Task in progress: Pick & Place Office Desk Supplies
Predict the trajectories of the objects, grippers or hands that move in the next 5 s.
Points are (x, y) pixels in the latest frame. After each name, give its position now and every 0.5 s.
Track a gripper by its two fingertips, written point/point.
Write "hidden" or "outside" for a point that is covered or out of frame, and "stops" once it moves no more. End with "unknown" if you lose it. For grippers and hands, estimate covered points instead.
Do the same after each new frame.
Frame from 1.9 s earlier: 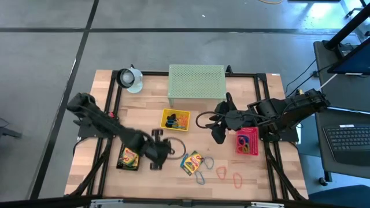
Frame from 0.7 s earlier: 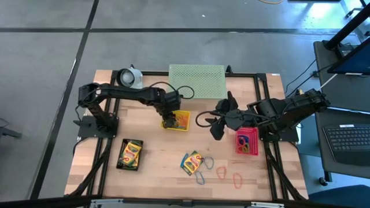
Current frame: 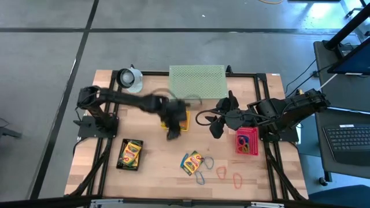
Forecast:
blue elastic band: (184, 160) (184, 160) (184, 160) (184, 160) (183, 160) (182, 160) (181, 150) (177, 131) (173, 122) stops
left gripper: (172, 128)/(179, 124) (176, 151)/(184, 146) (181, 157)/(189, 153) (182, 158)/(189, 154) (185, 156)/(187, 154) (185, 155)/(186, 154) (183, 146)/(185, 145) (179, 127)/(181, 126) (173, 119)/(175, 118) (171, 121)/(175, 119) (171, 132)/(177, 130)
right gripper: (205, 117)/(210, 111) (205, 118)/(210, 112) (206, 120)/(211, 113) (211, 120)/(214, 113) (212, 120)/(214, 114) (212, 122)/(215, 116) (212, 123)/(215, 117) (211, 123)/(214, 117) (208, 124)/(212, 117) (208, 127)/(212, 119) (208, 134)/(211, 127)

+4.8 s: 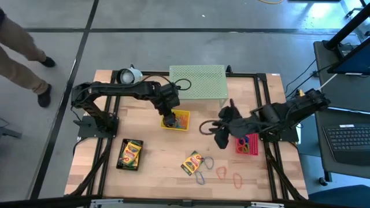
yellow crayon box: (193, 163) (193, 163) (193, 163) (193, 163) (193, 163) (193, 163) (193, 163) (192, 163) (190, 159) (187, 154) (185, 150)
left gripper: (168, 123)/(175, 121) (176, 146)/(179, 144) (176, 162)/(178, 159) (178, 170)/(179, 166) (182, 171)/(182, 166) (182, 170)/(182, 164) (182, 167)/(183, 160) (184, 164)/(186, 156) (184, 164)/(186, 156) (182, 166)/(184, 157) (181, 165)/(181, 156)
right gripper: (209, 130)/(212, 123) (206, 139)/(209, 133) (203, 148)/(206, 142) (201, 154)/(203, 147) (198, 158)/(199, 151) (195, 157)/(195, 151) (196, 158)/(195, 152) (194, 161)/(193, 156) (192, 159)/(191, 154) (189, 154)/(188, 150) (187, 150)/(187, 147)

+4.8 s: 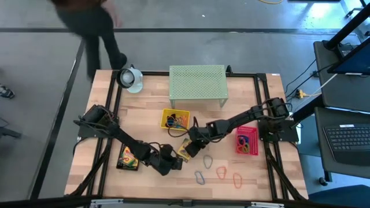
left gripper: (181, 167)/(182, 158) (181, 161)/(180, 153) (181, 156)/(179, 148) (181, 156)/(179, 149) (181, 158)/(179, 151) (182, 156)/(180, 149) (183, 153)/(182, 149) stops
right gripper: (187, 150)/(187, 147) (187, 150)/(186, 146) (186, 149)/(186, 146) (186, 149)/(186, 146) (186, 149)/(186, 146) (186, 150)/(186, 146) (190, 146)/(189, 141) (190, 146)/(189, 141) (188, 147)/(187, 141) (187, 147)/(187, 141) (191, 143)/(191, 136)

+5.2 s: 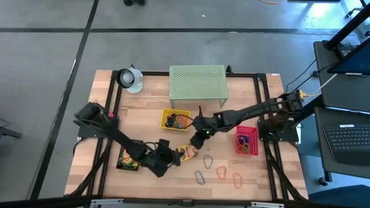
yellow crayon box: (186, 153) (154, 151) (132, 151) (128, 153) (128, 155) stops
left gripper: (184, 154)/(183, 152) (152, 154)/(151, 151) (130, 154)/(129, 151) (126, 156)/(125, 153) (128, 157)/(127, 154) (131, 159)/(128, 151) (145, 155)/(143, 148) (159, 152)/(157, 146) (173, 148)/(172, 143) stops
right gripper: (193, 142)/(193, 133) (198, 137)/(199, 129) (201, 135)/(202, 127) (202, 138)/(203, 130) (202, 141)/(203, 133) (203, 145)/(204, 137) (204, 150)/(205, 143) (206, 156)/(207, 148) (208, 161)/(208, 154) (206, 160)/(206, 156) (204, 160)/(204, 157)

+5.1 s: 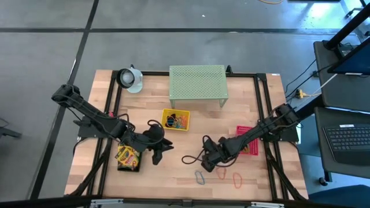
gray elastic band: hidden hidden (194, 143) (193, 139) (191, 133) (189, 127) (186, 122) (182, 119) (180, 120) hidden hidden
left gripper: (174, 147)/(172, 143) (180, 142)/(178, 137) (185, 136)/(184, 131) (188, 131)/(187, 126) (189, 127)/(188, 123) (189, 122)/(189, 120) (187, 118)/(186, 116) (183, 115)/(183, 113) (180, 120)/(180, 116) (183, 124)/(183, 119) (190, 127)/(188, 121)
right gripper: (203, 159)/(204, 157) (200, 150)/(200, 148) (196, 141)/(196, 139) (193, 135)/(194, 133) (191, 130)/(192, 128) (189, 125)/(190, 123) (190, 122)/(191, 118) (192, 123)/(195, 117) (203, 138)/(205, 132) (211, 151)/(213, 145) (219, 163)/(219, 156)

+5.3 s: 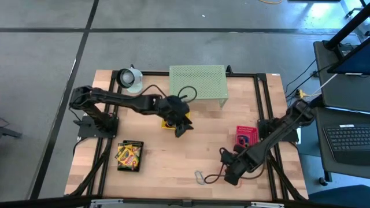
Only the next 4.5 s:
red elastic band: (221, 173) hidden hidden hidden hidden (200, 158) (199, 157) (197, 154) (195, 149) (194, 144)
left gripper: (194, 128)/(192, 122) (194, 129)/(193, 124) (195, 130)/(193, 125) (195, 131)/(194, 126) (195, 134)/(193, 128) (193, 144)/(193, 138) (193, 150)/(194, 143) (194, 150)/(195, 143) (194, 149)/(195, 142) (192, 144)/(193, 138)
right gripper: (223, 170)/(223, 163) (221, 170)/(221, 165) (220, 171)/(220, 166) (219, 170)/(219, 168) (217, 170)/(218, 168) (205, 160)/(206, 159) (197, 152)/(198, 150) (195, 149)/(196, 147) (194, 144)/(195, 142) (192, 139)/(193, 137)

